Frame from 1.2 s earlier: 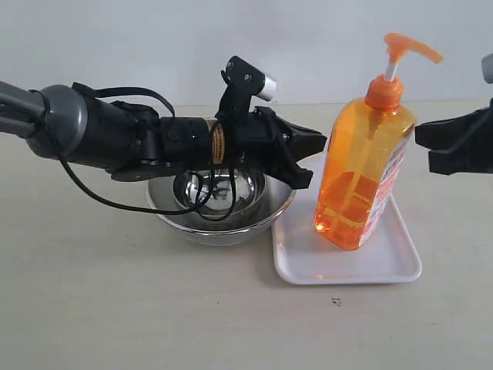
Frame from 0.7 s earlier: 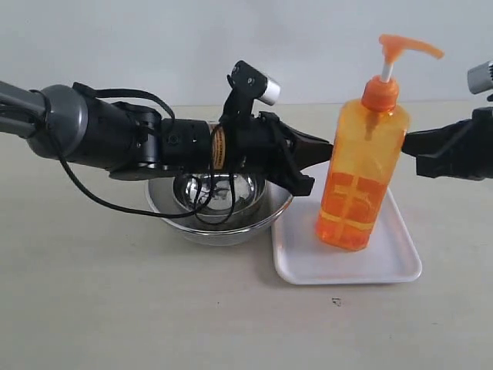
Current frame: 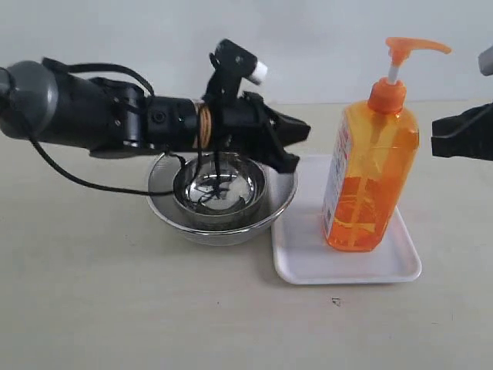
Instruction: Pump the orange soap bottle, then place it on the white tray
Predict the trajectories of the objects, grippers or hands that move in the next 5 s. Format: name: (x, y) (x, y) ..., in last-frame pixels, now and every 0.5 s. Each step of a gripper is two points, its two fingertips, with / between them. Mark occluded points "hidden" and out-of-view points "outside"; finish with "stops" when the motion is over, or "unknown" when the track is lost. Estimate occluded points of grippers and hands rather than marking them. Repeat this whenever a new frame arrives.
robot's left gripper: (308, 131)/(310, 133) (211, 54)/(214, 56) (127, 100)/(130, 101) (123, 101)/(126, 103) stops
robot's right gripper: (432, 129)/(432, 129) (486, 87)/(486, 87) outside outside outside outside outside outside outside outside outside

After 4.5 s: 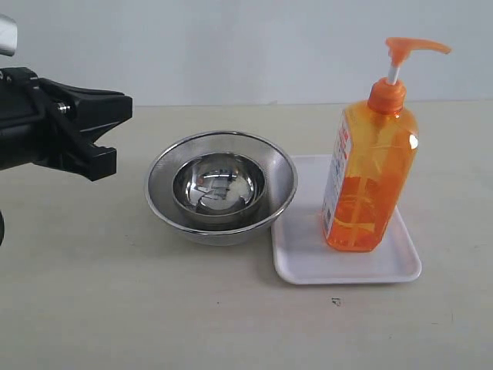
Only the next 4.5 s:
robot's left gripper: (123, 101)/(126, 103) (123, 101)/(126, 103) (120, 97)/(124, 98) outside outside outside outside outside outside outside

